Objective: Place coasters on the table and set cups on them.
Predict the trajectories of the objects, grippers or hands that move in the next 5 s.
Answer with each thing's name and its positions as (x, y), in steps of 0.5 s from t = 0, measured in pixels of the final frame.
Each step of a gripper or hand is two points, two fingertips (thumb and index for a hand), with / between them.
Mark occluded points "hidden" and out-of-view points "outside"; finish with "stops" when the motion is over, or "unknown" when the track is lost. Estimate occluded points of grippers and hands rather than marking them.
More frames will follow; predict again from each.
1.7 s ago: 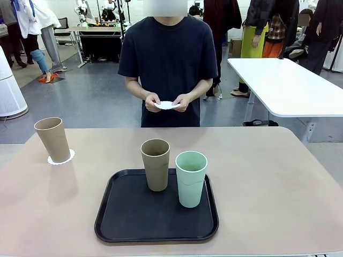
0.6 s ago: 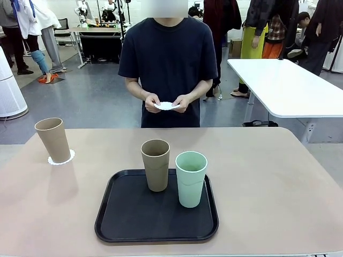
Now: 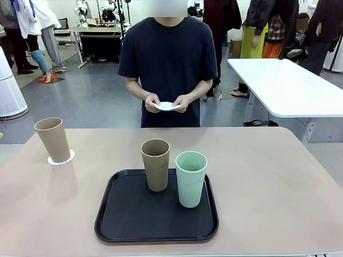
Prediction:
white paper coaster: (166, 106) (167, 106) (167, 106) (167, 106) (165, 106) (160, 104) (156, 103) (159, 122) (165, 147) (165, 150) (165, 150)
white paper coaster: (168, 107) (168, 107) (168, 107) (169, 107) (170, 106) (173, 104) (177, 103) (176, 98) (173, 94) (168, 98) (157, 102)
hand on the left: (160, 104)/(161, 110) (160, 105)/(161, 110) (160, 105)/(161, 110) (160, 105)/(162, 109) (159, 104)/(161, 109) (154, 103)/(157, 107) (150, 101)/(154, 106) (152, 120)/(153, 124) (158, 143)/(154, 146) (156, 114)/(156, 122) (148, 98)/(151, 104)
hand on the right: (173, 105)/(173, 109) (173, 105)/(173, 110) (173, 105)/(173, 110) (173, 105)/(173, 109) (175, 104)/(174, 109) (178, 103)/(176, 107) (180, 102)/(177, 106) (180, 97)/(174, 101) (177, 93)/(169, 97) (172, 97)/(165, 101) (159, 102)/(154, 105)

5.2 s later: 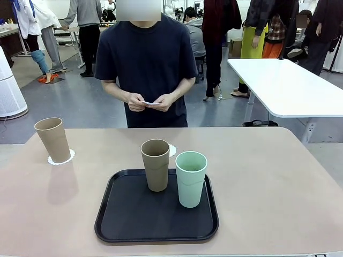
white paper coaster: (152, 103) (151, 103) (160, 103) (169, 102) stops
hand on the left: (144, 101)/(146, 105) (143, 101)/(145, 105) (153, 100)/(155, 104) (162, 99)/(165, 103) (166, 99)/(168, 103) (165, 99)/(167, 104) stops
hand on the right: (154, 103)/(148, 106) (152, 103)/(147, 106) (162, 102)/(157, 105) (171, 101)/(167, 104) (177, 101)/(172, 104) (177, 103)/(173, 106) stops
robot's left gripper: outside outside (29, 132)/(33, 112) (64, 149)/(69, 125) (59, 147)/(65, 122) (96, 149)/(99, 125) (111, 117)/(111, 97) (112, 115)/(112, 96) (116, 126)/(116, 107) (122, 146)/(124, 125) (126, 162)/(129, 141)

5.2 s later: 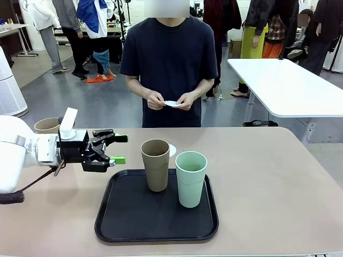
robot's left gripper: (126, 160)/(128, 139) (126, 158)/(128, 137) (126, 160)/(128, 144) (134, 170)/(134, 154) (140, 178)/(141, 158) (139, 177)/(140, 158) (142, 175)/(143, 156) (146, 179)/(147, 161) (152, 182)/(153, 164) (155, 180)/(157, 162) (160, 182)/(161, 164)

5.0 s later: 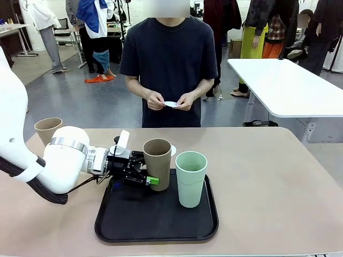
brown cup: (158, 164) (159, 163) (159, 159) (155, 145) (148, 115) (145, 107) (145, 107) (150, 109) (156, 112) (160, 114) (162, 116)
robot's left gripper: (160, 182)/(161, 164) (168, 176)/(168, 166) (167, 174)/(168, 165) (162, 163)/(164, 147) (154, 123)/(155, 109) (154, 122)/(155, 109) (154, 122)/(154, 109) (157, 118)/(157, 105) (165, 119)/(164, 108) (170, 128)/(170, 119) (169, 128)/(168, 119)

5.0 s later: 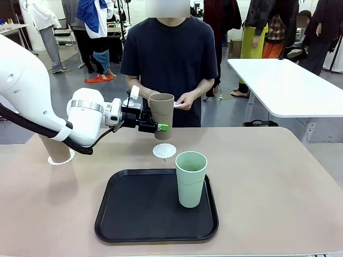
brown cup: (162, 116) (166, 125) (168, 129) (167, 129) (167, 131) (166, 131) (165, 130) (165, 131) (165, 133) stops
robot's left gripper: (169, 128)/(168, 119) (171, 136)/(171, 126) (173, 143)/(173, 132) (172, 141)/(172, 131) (172, 143)/(172, 133) (171, 143)/(172, 133) (171, 142)/(171, 133) (170, 142)/(170, 133) (170, 145)/(170, 136) stops

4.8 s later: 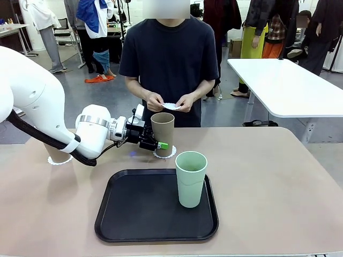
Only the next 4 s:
robot's left gripper: (168, 147)/(169, 135) (168, 147)/(169, 136) (167, 149)/(168, 137) (165, 153)/(166, 141) (162, 153)/(163, 142) (157, 156)/(157, 144) (138, 158)/(137, 144) (99, 185)/(99, 164) (72, 162)/(73, 138)

